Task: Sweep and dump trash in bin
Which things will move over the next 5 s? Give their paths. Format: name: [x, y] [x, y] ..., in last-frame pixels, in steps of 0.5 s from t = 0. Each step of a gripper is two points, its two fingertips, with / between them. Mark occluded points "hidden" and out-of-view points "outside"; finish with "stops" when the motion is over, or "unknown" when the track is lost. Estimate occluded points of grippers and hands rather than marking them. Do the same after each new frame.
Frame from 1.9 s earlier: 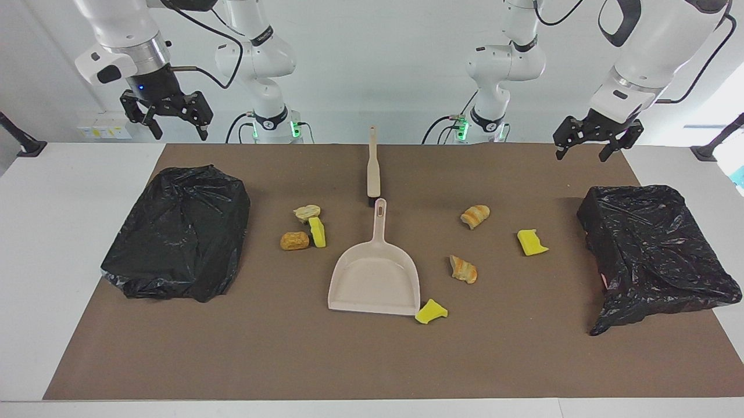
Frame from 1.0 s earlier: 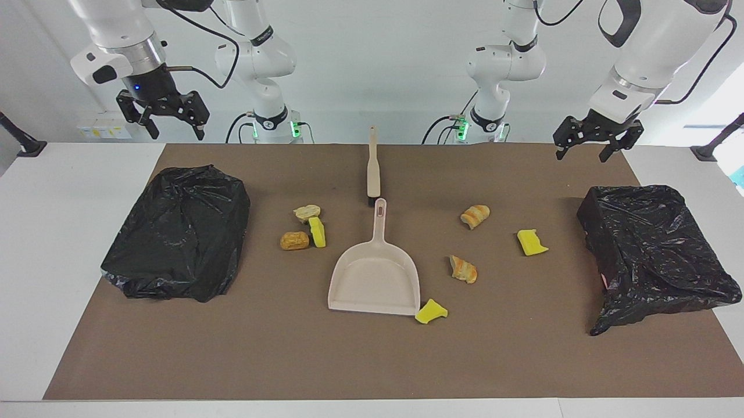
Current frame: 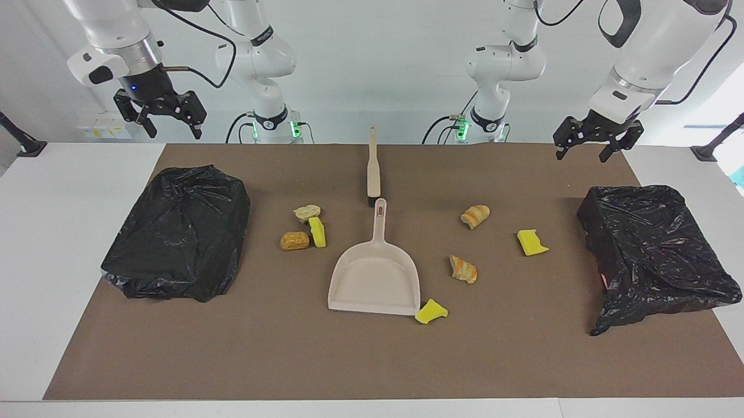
robot's left gripper: [561, 157]/[602, 158] [561, 157]/[602, 159] [561, 157]/[601, 159] [543, 161]/[583, 163] [471, 168]/[507, 174] [421, 149]/[454, 156] [372, 146]/[401, 152] [360, 144]/[386, 150] [358, 142]/[384, 145] [366, 149]/[375, 150] [379, 152]/[387, 152]

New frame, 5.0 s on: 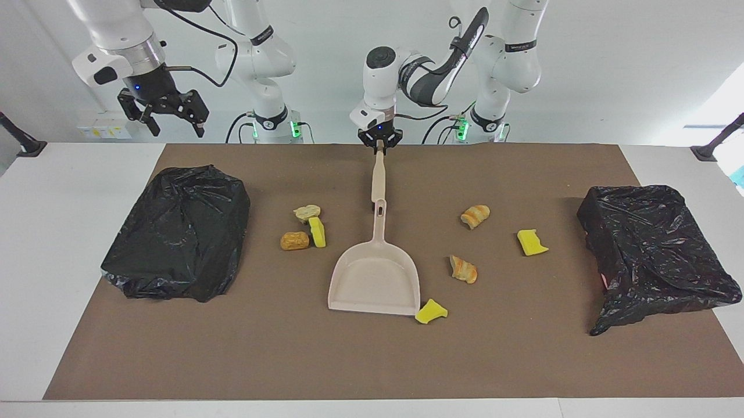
beige hand brush: [379, 174] [408, 171] [490, 200] [501, 204] [520, 219] [514, 225] [498, 223] [498, 240] [493, 260] [481, 280] [459, 274]
beige dustpan: [374, 271] [374, 271] [374, 271] [374, 271] [374, 271] [374, 271] [377, 271] [389, 270] [382, 265] [374, 257] [373, 253]
orange croissant piece: [463, 269] [463, 269] [463, 269] [463, 269] [463, 269] [463, 269] [463, 269] [463, 269] [463, 269] [462, 269] [452, 255]
notched yellow sponge piece: [531, 242] [531, 242] [531, 242] [531, 242] [521, 238] [496, 232] [470, 230] stops
robot's left gripper: [380, 151]/[387, 151] [412, 150]/[420, 149] [469, 178]/[477, 174] [538, 204]/[546, 200] [538, 201]/[546, 200] [489, 197]/[497, 198] [492, 195]/[501, 196] [491, 212]/[501, 213] [485, 231]/[495, 233] [482, 252]/[492, 254] [454, 250]/[463, 252]
robot's right gripper: [159, 133]/[200, 135] [176, 133]/[217, 133] [265, 178]/[302, 180] [343, 213]/[376, 217] [364, 220]/[396, 222] [373, 223]/[387, 224] [373, 224]/[384, 224] [360, 223]/[370, 219] [327, 239]/[333, 231] [322, 254]/[323, 244] [324, 253]/[324, 243]

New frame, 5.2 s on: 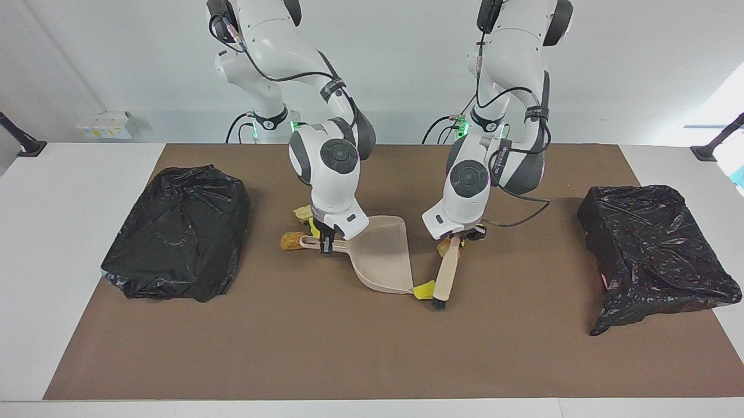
beige hand brush: [448, 266] [419, 236] [443, 224] [474, 212] [497, 202] [479, 201] [475, 202] [471, 203] [449, 204] [419, 206] [429, 214]
beige dustpan: [373, 252] [373, 252] [373, 253] [379, 249] [386, 244] [394, 245] [389, 241] [387, 237] stops
striped bread piece: hidden [465, 209] [465, 209] [465, 209] [465, 209] [461, 209] [455, 209] [451, 209] [434, 211] [412, 213] [406, 213]
orange croissant piece: [446, 246] [446, 236] [446, 236] [446, 236] [446, 236] [446, 236] [443, 236] [441, 236] [419, 236] [389, 236] [381, 236]
notched yellow sponge piece: [474, 232] [475, 235] [475, 235] [475, 235] [475, 235] [475, 234] [468, 232] [464, 231] [440, 234] [408, 237] [400, 247]
yellow sponge wedge: [425, 290] [409, 279] [419, 267] [425, 264] [432, 264] [440, 266] [434, 263] [430, 261] stops
robot's left gripper: [452, 236]/[461, 238] [429, 208]/[437, 211] [437, 192]/[447, 192] [464, 186]/[472, 182] [477, 182]/[484, 178] [460, 180]/[468, 178] [459, 181]/[466, 179] [457, 181]/[465, 179] [431, 182]/[438, 180] [405, 185]/[412, 184] [393, 189]/[401, 187]
robot's right gripper: [324, 252]/[325, 242] [325, 251]/[325, 241] [325, 251]/[326, 241] [335, 245]/[336, 236] [335, 242]/[337, 233] [346, 238]/[348, 230] [338, 233]/[341, 224] stops

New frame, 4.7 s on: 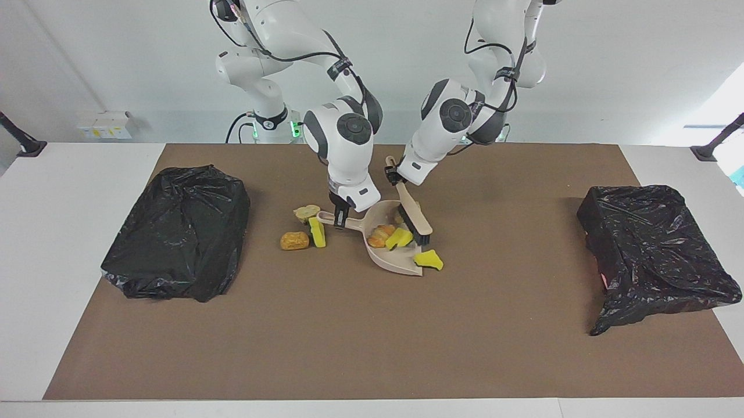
beige hand brush: [410, 207] [436, 217] [453, 228] [420, 218] [421, 216] [444, 220] [432, 211] [399, 196] [396, 184] stops
beige dustpan: [386, 236] [386, 236] [386, 236] [386, 236] [380, 238] [364, 241] [305, 228] [198, 197] [146, 189] [144, 190] [139, 188]
striped bread piece: [406, 214] [406, 213] [406, 212] [394, 213] [384, 216] [372, 218] [321, 203] [220, 173] [169, 169] [166, 169] [180, 175]
orange croissant piece: [380, 236] [381, 236] [381, 236] [381, 234] [375, 236] [358, 237] [301, 222] [196, 192] [145, 184] [153, 188] [182, 195]
notched yellow sponge piece: [399, 238] [400, 250] [401, 255] [387, 251] [375, 253] [358, 257] [293, 243] [183, 212] [136, 204] [151, 210] [170, 213]
yellow sponge wedge: [429, 260] [429, 260] [429, 260] [407, 253] [395, 255] [383, 262] [319, 249] [212, 212] [164, 202] [176, 205] [192, 215]
robot's left gripper: [393, 184]/[401, 183] [405, 194]/[413, 192] [437, 203]/[445, 202] [404, 187]/[412, 188] [419, 194]/[427, 194] [436, 195]/[444, 194] [417, 185]/[425, 184] [386, 172]/[394, 170] [385, 160]/[393, 160] [383, 157]/[394, 156] [391, 170]/[420, 167]
robot's right gripper: [339, 228]/[341, 219] [339, 228]/[341, 219] [339, 228]/[341, 219] [339, 228]/[340, 220] [338, 229]/[340, 220] [316, 229]/[320, 221] [249, 204]/[256, 195] [132, 172]/[141, 163] [80, 162]/[89, 153] [75, 168]/[81, 158] [72, 169]/[76, 158]

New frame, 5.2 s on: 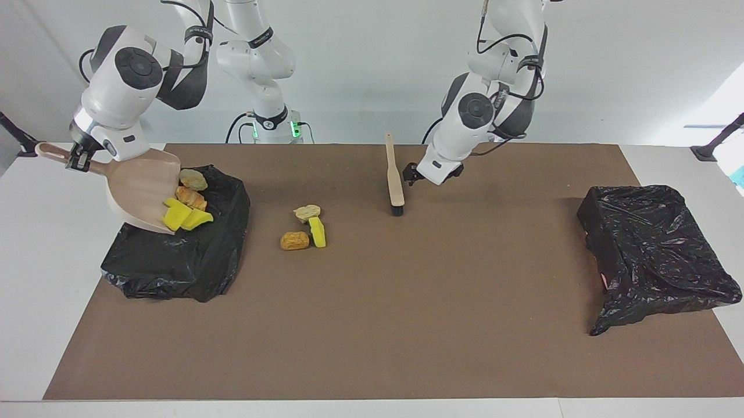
beige dustpan: [136, 187] [130, 178] [157, 154] [241, 164] [320, 204] [374, 253] [407, 284] [415, 287] stops
robot's left gripper: [413, 185]/[442, 182] [477, 200]/[509, 198] [547, 186]/[581, 186] [580, 174]/[619, 173] [579, 164]/[618, 164] stops
robot's right gripper: [70, 167]/[74, 156] [63, 150]/[68, 139] [76, 110]/[83, 100] [185, 126]/[194, 118] [291, 150]/[303, 146] [372, 207]/[383, 206] [391, 234]/[402, 233] [399, 236]/[409, 235] [393, 236]/[417, 233] [374, 187]/[409, 183] [376, 139]/[407, 133]

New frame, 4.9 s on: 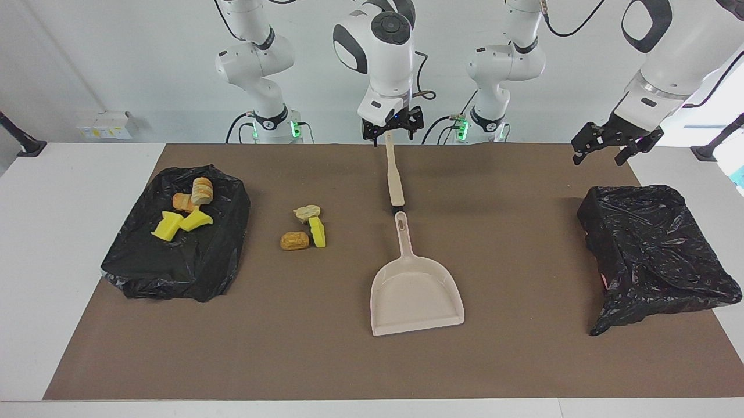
beige hand brush: [394, 179] [394, 179] [394, 179] [394, 179] [398, 178] [391, 175] [328, 178] [280, 197] [268, 222] [289, 216] [287, 215]
beige dustpan: [415, 290] [415, 290] [415, 290] [415, 290] [415, 290] [415, 290] [415, 290] [415, 290] [412, 290] [413, 286] [409, 269]
brown bread roll: [294, 240] [294, 240] [294, 240] [294, 240] [294, 240] [294, 240] [294, 240] [294, 240] [296, 240] [309, 237] [313, 237]
robot's left gripper: [578, 161]/[618, 161] [551, 169]/[591, 172] [494, 202]/[532, 203] [441, 232]/[476, 231] [420, 240]/[455, 238] [400, 235]/[434, 233] [388, 238]/[420, 236] [386, 238]/[417, 237] [397, 238]/[408, 237] [414, 229]/[426, 231] [439, 218]/[449, 224]
robot's right gripper: [377, 145]/[409, 138] [368, 145]/[397, 140] [379, 154]/[407, 149] [380, 158]/[404, 154] [388, 158]/[397, 157] [381, 154]/[389, 153] [329, 142]/[338, 141] [260, 175]/[269, 174] [258, 195]/[267, 195] [282, 190]/[290, 189] [285, 187]/[293, 187]

